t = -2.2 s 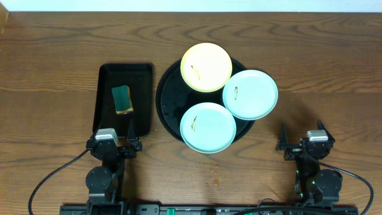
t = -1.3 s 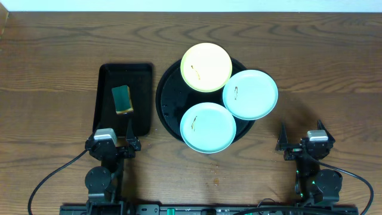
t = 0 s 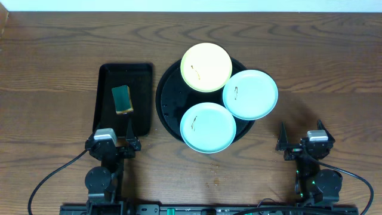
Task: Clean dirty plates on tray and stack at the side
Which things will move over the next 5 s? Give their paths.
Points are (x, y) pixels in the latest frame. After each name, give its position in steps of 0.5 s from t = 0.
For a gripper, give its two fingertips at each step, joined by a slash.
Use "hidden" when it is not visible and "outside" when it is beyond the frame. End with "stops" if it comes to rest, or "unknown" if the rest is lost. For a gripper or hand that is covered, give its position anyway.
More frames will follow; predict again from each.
robot's left gripper: (103, 122)/(132, 121) (99, 114)/(130, 116) (94, 84)/(128, 85) (108, 105)/(138, 104) stops
robot's right gripper: (282, 123)/(316, 121) (282, 123)/(316, 121) (282, 123)/(316, 122) (280, 123)/(313, 121) (287, 113)/(320, 115) (254, 109)/(272, 114) (235, 118)/(249, 120) (232, 128)/(241, 131) (232, 131)/(238, 133) (230, 134)/(234, 135) (230, 128)/(230, 128)

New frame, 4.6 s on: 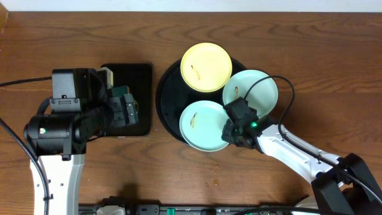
light blue plate: (207, 126) (204, 123) (202, 120) stops
green and yellow sponge: (122, 100) (122, 100) (122, 100) (122, 100) (122, 100) (122, 100) (122, 100) (123, 99) (125, 99) (124, 98) (121, 86)
robot's left gripper: (109, 107)/(138, 104) (109, 107)/(138, 104) (110, 104)/(138, 100) (116, 104)/(141, 99) (109, 104)/(133, 98) (116, 112)/(135, 107) (125, 109)/(127, 108) (116, 100)/(136, 94) (120, 95)/(131, 91) (119, 99)/(133, 95) (120, 83)/(122, 83)
robot's right gripper: (230, 135)/(231, 135) (229, 120)/(229, 120) (226, 109)/(226, 109) stops

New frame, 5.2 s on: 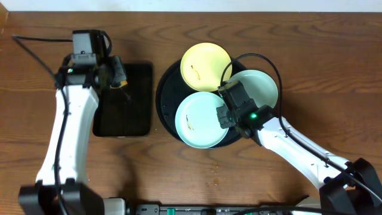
green and yellow sponge: (118, 75) (119, 76) (120, 79) (121, 79) (121, 79) (120, 78) (122, 78) (132, 78) (143, 78) (159, 85) (186, 104)
robot's left gripper: (114, 69)/(116, 69) (116, 72)/(117, 72) (117, 75)/(119, 74) (118, 75)/(119, 74) (118, 75)/(119, 74) (113, 74)/(115, 74) (122, 73)/(124, 73) (130, 72)/(131, 72) (134, 72)/(136, 72) (163, 78)/(164, 78) (191, 100)/(192, 101)

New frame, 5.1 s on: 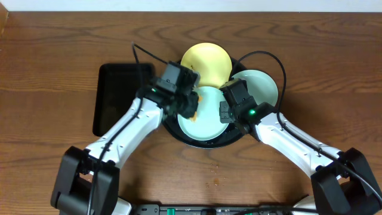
green and yellow sponge: (192, 107) (204, 118) (200, 121) (198, 118) (198, 117) (198, 117) (197, 116) (196, 115) (194, 112) (191, 109) (192, 107)
robot's left gripper: (194, 104)/(195, 105) (205, 118)/(206, 118) (200, 121)/(201, 121) (198, 116)/(199, 117) (197, 116)/(199, 117) (198, 115)/(199, 116) (199, 113)/(200, 113) (195, 109)/(196, 110) (196, 106)/(197, 107) (189, 103)/(191, 103) (191, 100)/(192, 100)

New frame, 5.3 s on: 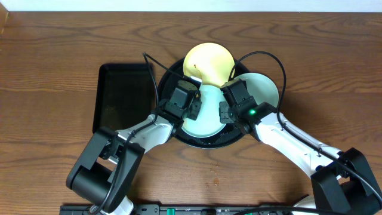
light blue plate: (204, 111) (204, 112) (203, 112) (202, 110) (206, 99) (210, 88) (217, 87) (226, 102) (225, 116) stops
green and yellow sponge: (192, 106) (194, 98) (190, 94) (167, 92) (133, 97) (133, 106) (136, 110) stops
robot's left gripper: (192, 98)/(193, 98) (194, 88)/(196, 89) (196, 73)/(197, 73) (165, 78)/(167, 79) (127, 95)/(129, 95) (134, 107)/(135, 106) stops
robot's right gripper: (228, 108)/(228, 108) (228, 108)/(228, 108) (228, 108)/(228, 108) (228, 104)/(228, 104) (226, 83)/(226, 83) (215, 78)/(215, 78) (217, 77)/(217, 77) (217, 76)/(217, 76) (237, 84)/(252, 79) (243, 100)/(253, 99) (242, 107)/(250, 106)

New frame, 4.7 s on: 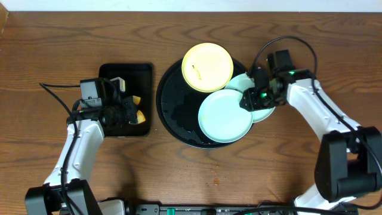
light blue plate: (226, 116) (226, 116) (221, 105) (208, 90) (220, 73) (251, 67) (299, 70) (306, 73) stops
robot's right gripper: (241, 105)/(250, 104) (244, 109)/(250, 108) (247, 96)/(247, 96) (231, 77)/(231, 77) (222, 75)/(222, 75) (259, 64)/(259, 64) (336, 72)/(336, 72) (331, 77)/(335, 79) (313, 74)/(325, 80) (274, 90)/(288, 92) (270, 100)/(279, 101)

